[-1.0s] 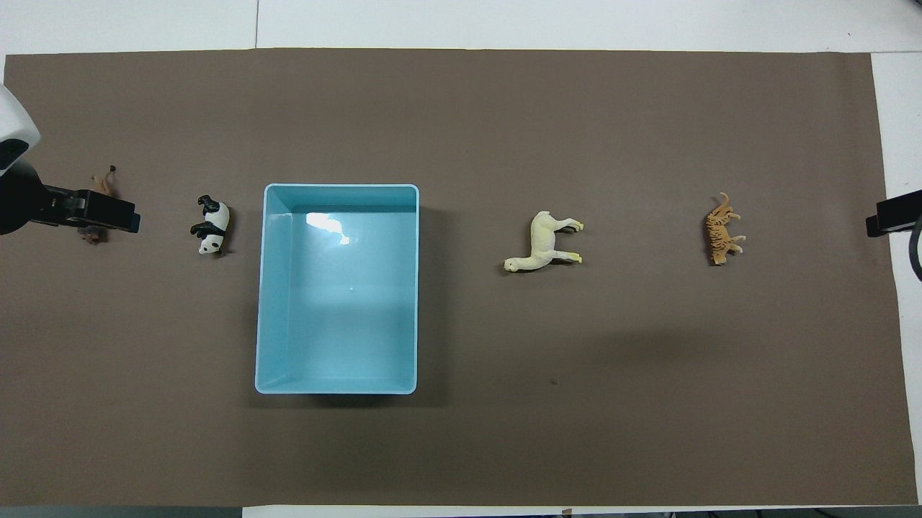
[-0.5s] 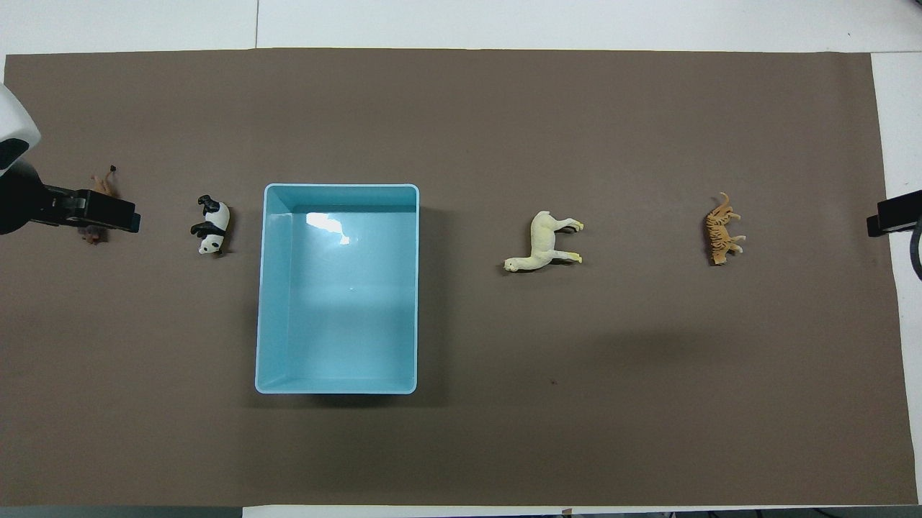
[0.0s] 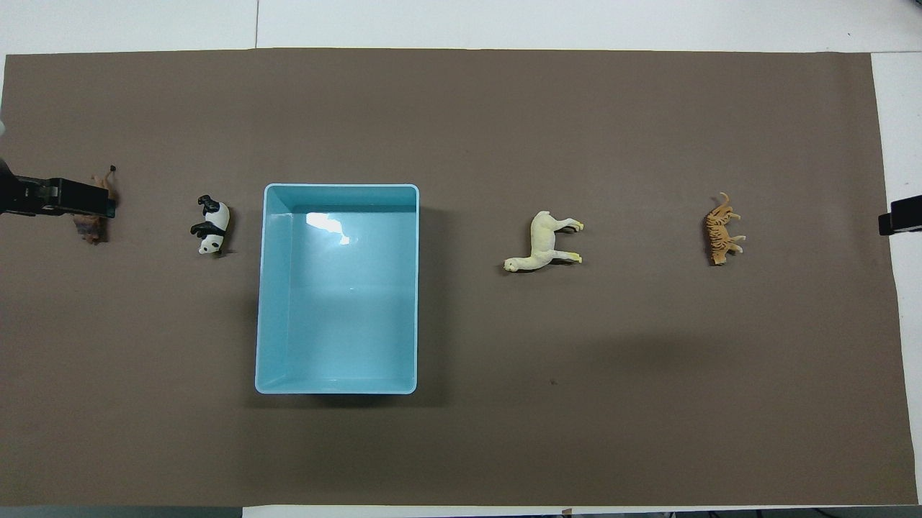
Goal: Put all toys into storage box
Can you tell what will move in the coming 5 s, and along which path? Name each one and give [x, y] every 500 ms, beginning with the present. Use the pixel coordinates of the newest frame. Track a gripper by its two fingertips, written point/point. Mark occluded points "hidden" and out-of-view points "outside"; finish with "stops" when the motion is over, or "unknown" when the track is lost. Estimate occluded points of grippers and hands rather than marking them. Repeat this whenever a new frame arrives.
panda toy: [210, 226] [210, 226] [210, 226] [210, 226] [210, 226] [193, 208] [284, 217] [345, 279] [346, 301] [346, 301] hidden
robot's left gripper: [103, 208]/[28, 207] [178, 214]/[120, 214] [207, 229]/[155, 229] [227, 229]/[177, 228] [225, 228]/[185, 227] [211, 215]/[182, 215] [284, 206]/[251, 212] [313, 224]/[255, 234] [93, 201]/[31, 195] [74, 213]/[19, 203] [94, 207]/[41, 198]
robot's right gripper: outside/[890, 225] [886, 212]/[812, 214] [785, 198]/[728, 201] [738, 208]/[687, 213] [749, 225]/[699, 228] [736, 229]/[694, 232] [723, 231]/[705, 230] [734, 206]/[714, 206] [610, 193]/[584, 192] [400, 256]/[377, 255] [349, 261]/[326, 260]

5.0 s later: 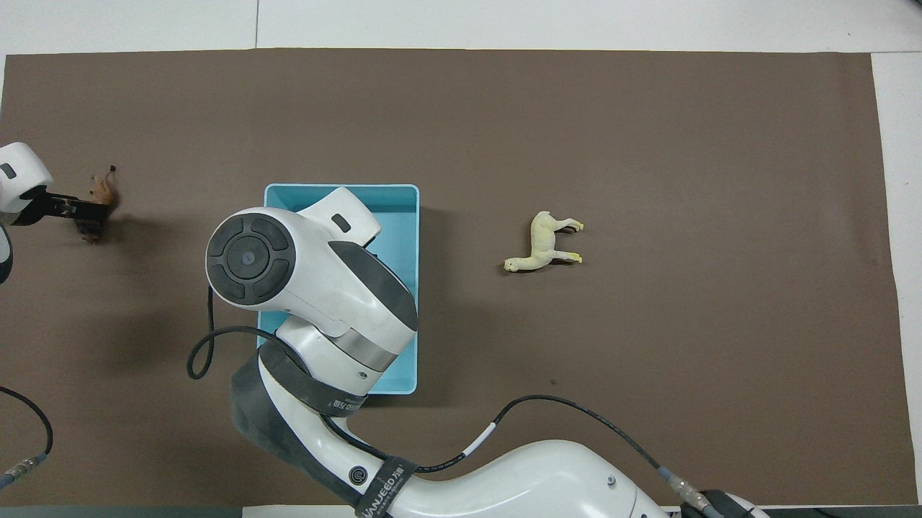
panda toy: hidden hidden [346, 301] [346, 301] [346, 301] [342, 304] [334, 309] hidden hidden hidden [327, 311]
brown lion toy: [97, 207] [97, 207] [97, 207] [99, 201] [178, 185] [262, 210] [381, 251] hidden [385, 252] [385, 252] hidden
cream llama toy: [545, 243] [545, 243] hidden hidden [545, 243] [542, 242] [539, 240] hidden hidden [363, 305] hidden
robot's left gripper: [95, 207]/[42, 198] [104, 209]/[52, 200] [105, 205]/[56, 196] [102, 195]/[67, 190] [191, 181]/[150, 187] [329, 229]/[272, 242] [212, 221]/[140, 237] [101, 250]/[19, 259] [98, 229]/[17, 235] [97, 238]/[15, 242] [109, 235]/[27, 238]
robot's right gripper: [349, 261]/[324, 260] [407, 244]/[345, 233] [532, 206]/[470, 193] [583, 202]/[530, 187] [579, 225]/[531, 209] [562, 241]/[520, 226] [552, 234]/[528, 226] [434, 248]/[403, 239] [357, 282]/[329, 276] [371, 291]/[314, 271] [542, 184]/[465, 163]

